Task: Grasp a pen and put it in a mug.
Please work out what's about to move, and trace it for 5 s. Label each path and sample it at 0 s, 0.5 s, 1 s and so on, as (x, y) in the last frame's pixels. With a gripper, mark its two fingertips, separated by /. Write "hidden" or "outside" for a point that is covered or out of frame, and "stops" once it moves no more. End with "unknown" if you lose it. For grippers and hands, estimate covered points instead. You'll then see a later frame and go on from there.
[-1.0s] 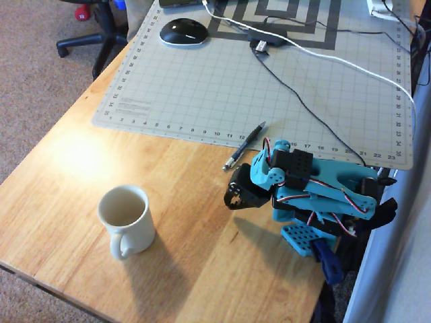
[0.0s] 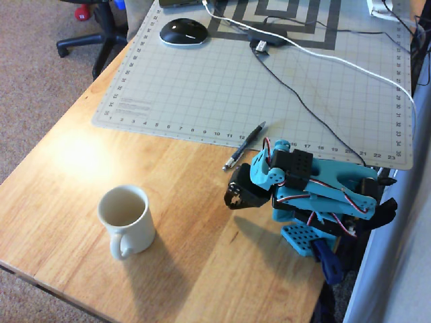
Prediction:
dark pen with silver clip: (244, 146) hidden hidden (244, 146) (244, 146) (242, 146) (240, 142) (238, 140) (208, 136) (160, 108) (132, 147)
gripper: (229, 205)/(229, 205) (217, 198)/(217, 198) (201, 157)/(196, 151) (234, 135)/(227, 129) (246, 151)/(239, 145) (240, 149)/(234, 143) (237, 147)/(231, 141) (231, 147)/(227, 144) (207, 139)/(203, 136) (154, 119)/(152, 115) (125, 157)/(125, 151)

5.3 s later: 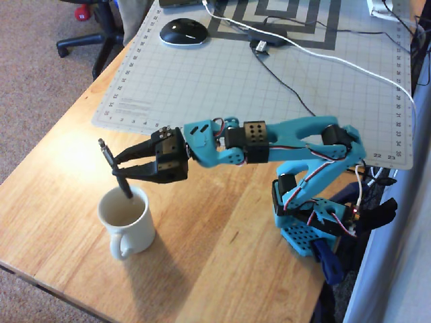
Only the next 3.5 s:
dark pen with silver clip: (116, 170) (104, 181) (129, 200) (121, 207) (114, 213) stops
gripper: (113, 169)/(113, 164) (103, 181)/(103, 176) (127, 202)/(127, 197) (127, 195)/(127, 184) (166, 178)/(164, 175) (212, 189)/(210, 187) (222, 200)/(220, 199) (229, 204)/(227, 203)

